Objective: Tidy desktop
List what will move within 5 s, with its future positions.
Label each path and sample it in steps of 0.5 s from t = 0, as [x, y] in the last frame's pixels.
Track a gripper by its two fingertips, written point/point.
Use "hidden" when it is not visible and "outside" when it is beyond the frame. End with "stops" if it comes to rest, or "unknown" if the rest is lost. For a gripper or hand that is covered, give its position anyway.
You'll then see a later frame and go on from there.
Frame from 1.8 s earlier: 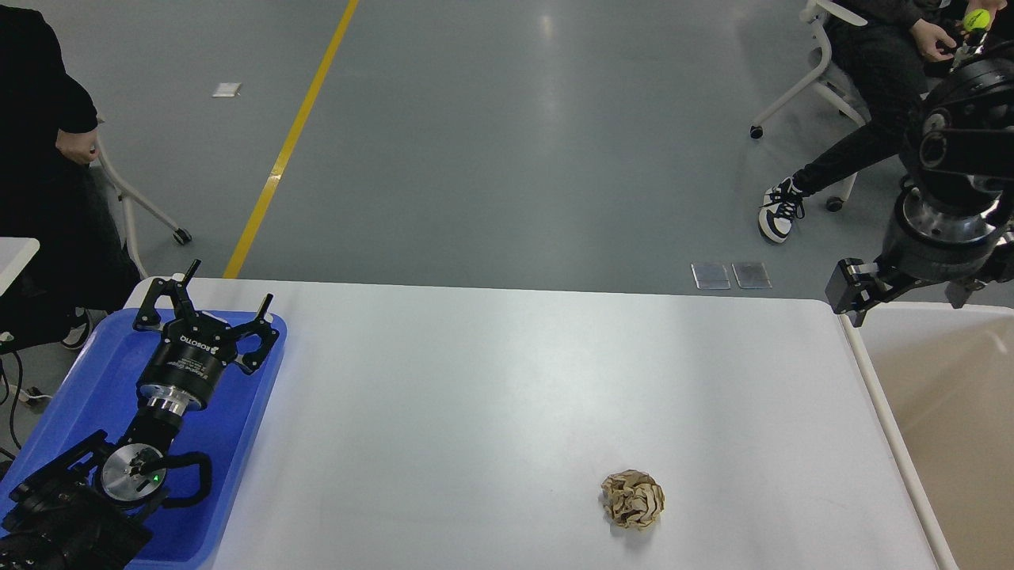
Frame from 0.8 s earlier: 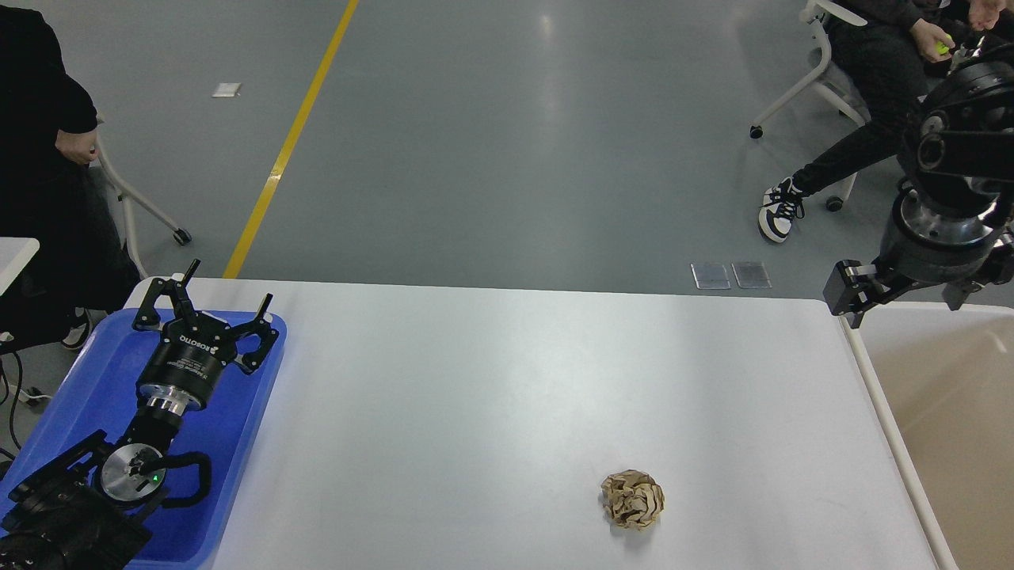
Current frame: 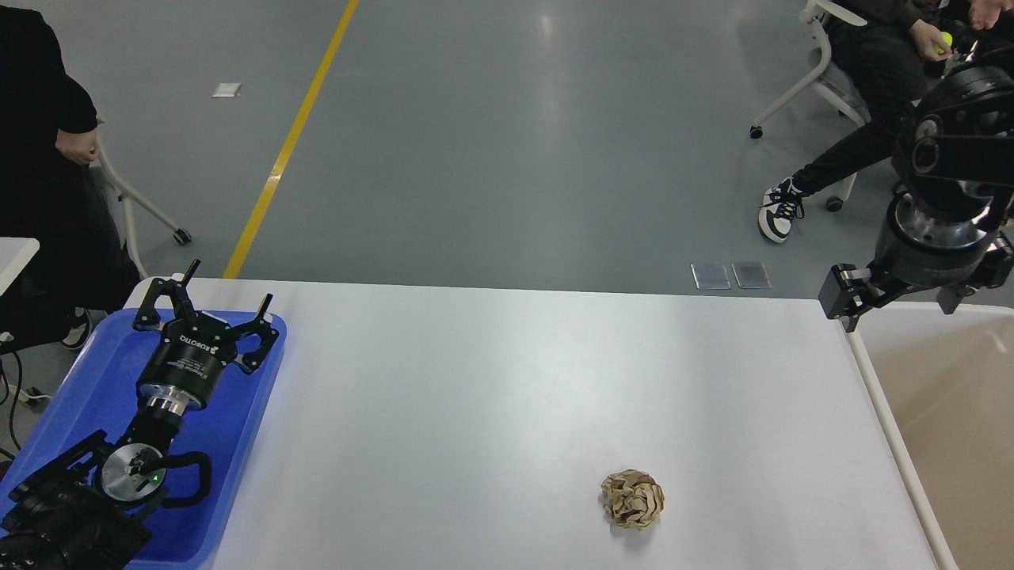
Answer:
robot's right gripper: [834, 313]/[921, 300] [797, 332]/[880, 325] [736, 334]/[814, 334] [677, 398]/[747, 396] [668, 442]/[738, 439] [600, 431]/[666, 433] [589, 439]/[650, 435] [589, 486]/[649, 474] [597, 493]/[656, 481] [616, 499]/[647, 492] [628, 505]/[628, 505]

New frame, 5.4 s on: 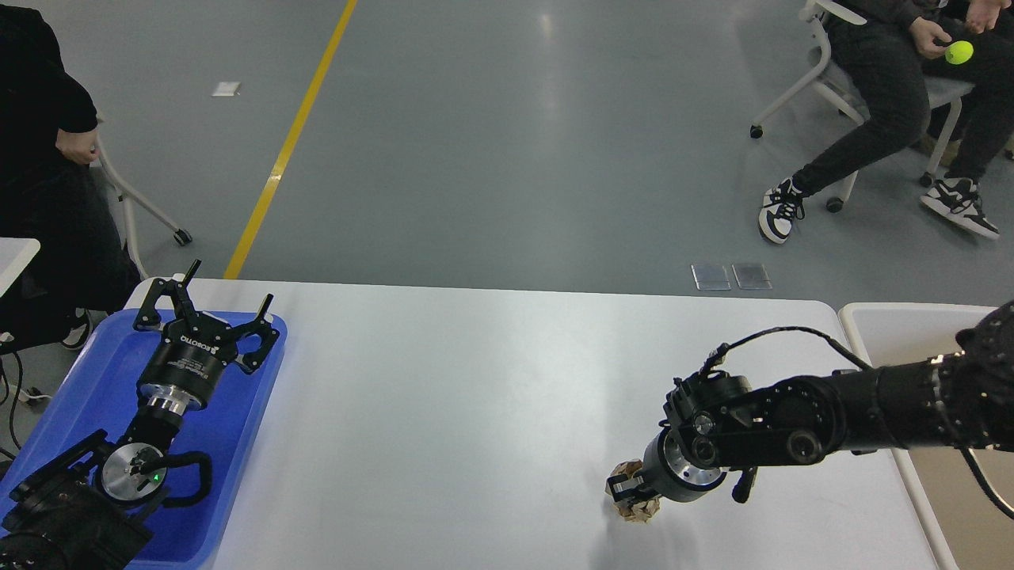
crumpled brown paper ball: [635, 491] [675, 441] [728, 375] [769, 283] [816, 282] [848, 285] hidden hidden [1007, 429] stops
robot's right gripper: [628, 490]/[628, 490] [662, 447]/[662, 447] [719, 386]/[719, 386] [754, 282]/[754, 282] [777, 269]/[777, 269] [950, 326]/[950, 326] outside outside outside outside [1007, 427]/[1008, 427]

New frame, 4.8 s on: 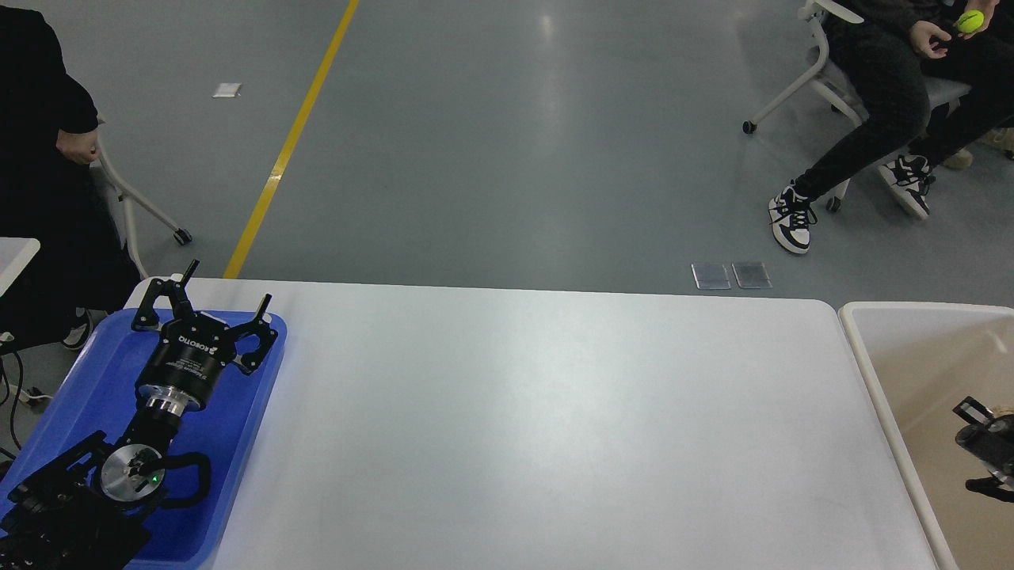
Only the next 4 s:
robot's right gripper: [1012, 428]/[1012, 428] [995, 402]/outside [1006, 390]/outside [971, 386]/outside [950, 392]/outside [904, 304]/[933, 364] [837, 252]/[823, 314] [849, 214]/[801, 262] [890, 247]/[831, 281]

